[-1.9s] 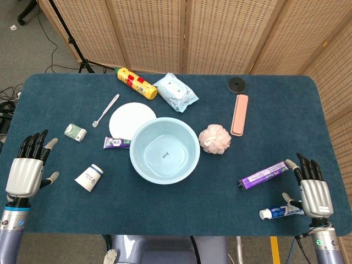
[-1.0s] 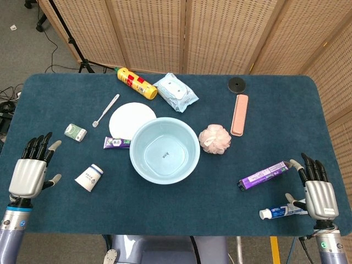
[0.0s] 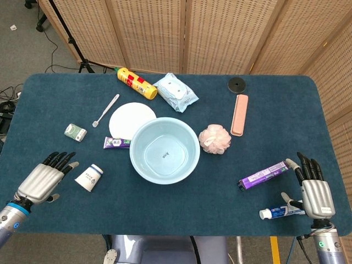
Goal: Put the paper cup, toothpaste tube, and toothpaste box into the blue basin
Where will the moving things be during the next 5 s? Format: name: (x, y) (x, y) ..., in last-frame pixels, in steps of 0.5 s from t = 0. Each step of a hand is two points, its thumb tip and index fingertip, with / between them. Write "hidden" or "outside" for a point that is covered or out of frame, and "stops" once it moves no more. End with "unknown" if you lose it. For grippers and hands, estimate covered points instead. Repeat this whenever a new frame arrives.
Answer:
white paper cup: (90, 178) (90, 178) (90, 178) (90, 178) (90, 178) (89, 177) (89, 176) (87, 175) (84, 169) (99, 154) (132, 144)
left robot hand: (58, 196)/(78, 163) (58, 199)/(76, 167) (66, 195)/(77, 166) (74, 192)/(89, 164) (80, 191)/(94, 169) (82, 189)/(94, 170) (80, 186)/(92, 169) (77, 184)/(88, 167) (73, 178)/(85, 161) (88, 163)/(100, 144) (122, 155)/(136, 135)
right robot hand: (282, 193)/(287, 160) (281, 194)/(285, 160) (278, 194)/(282, 160) (276, 193)/(280, 159) (278, 192)/(283, 158) (278, 192)/(284, 158) (278, 192)/(284, 158) (279, 192)/(284, 158) (279, 192)/(284, 158) (281, 190)/(287, 156) (285, 188)/(294, 154)

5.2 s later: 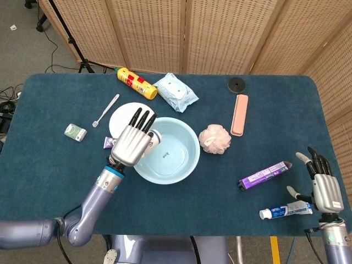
white paper cup: (147, 143) (155, 162) (166, 168) stops
purple toothpaste tube: (121, 144) (121, 144) (121, 144) (121, 144) (121, 144) (121, 144) (121, 144) (121, 144) (122, 145) (117, 138) (108, 128)
left robot hand: (138, 154)/(152, 134) (142, 156)/(160, 129) (113, 156)/(128, 128) (87, 158)/(96, 133) (102, 151)/(108, 127) (108, 148)/(113, 124) (114, 148)/(120, 126) (117, 148)/(124, 129) (117, 148)/(124, 132) (111, 141)/(119, 126) (100, 131)/(108, 117)
right robot hand: (288, 187)/(296, 153) (289, 186)/(299, 152) (285, 188)/(292, 154) (280, 190)/(285, 156) (281, 190)/(286, 156) (280, 189)/(286, 156) (280, 189)/(286, 156) (279, 189)/(285, 156) (279, 189)/(285, 156) (278, 190)/(284, 156) (277, 190)/(282, 156)

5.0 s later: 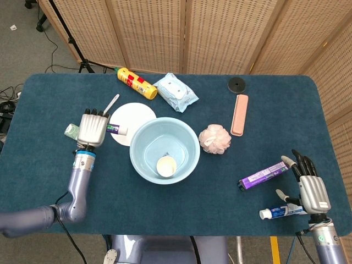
purple toothpaste tube: (108, 128) (122, 124) (156, 140) (160, 146) (163, 156) (164, 160) stops
left robot hand: (100, 131)/(108, 117) (111, 127)/(121, 113) (146, 142)/(157, 129) (142, 149)/(155, 126) (129, 150)/(138, 126) (99, 156)/(104, 135) (74, 171)/(77, 150) (70, 182)/(71, 163) (71, 186)/(72, 167) stops
right robot hand: (277, 190)/(282, 156) (274, 190)/(279, 156) (277, 189)/(283, 155) (276, 189)/(282, 155) (277, 189)/(282, 155) (276, 190)/(281, 156) (274, 191)/(277, 158) (270, 189)/(270, 156) (268, 189)/(264, 157) (267, 190)/(261, 160) (265, 188)/(260, 164)

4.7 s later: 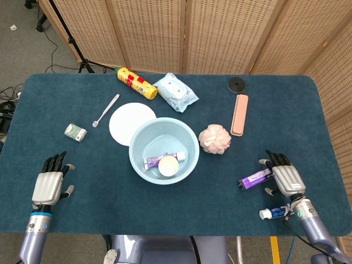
purple toothpaste box: (264, 175) (264, 175) (265, 179) (266, 181) (262, 171) (241, 158) (210, 150) (182, 146) (171, 147) (166, 148) (164, 148)
right robot hand: (266, 189)/(260, 161) (265, 188)/(260, 166) (267, 188)/(263, 170) (269, 188)/(266, 172) (267, 178)/(262, 163) (248, 165)/(241, 148) (218, 157)/(209, 140) (189, 152)/(179, 135) (182, 151)/(168, 130) (185, 152)/(170, 128) (214, 158)/(203, 134)

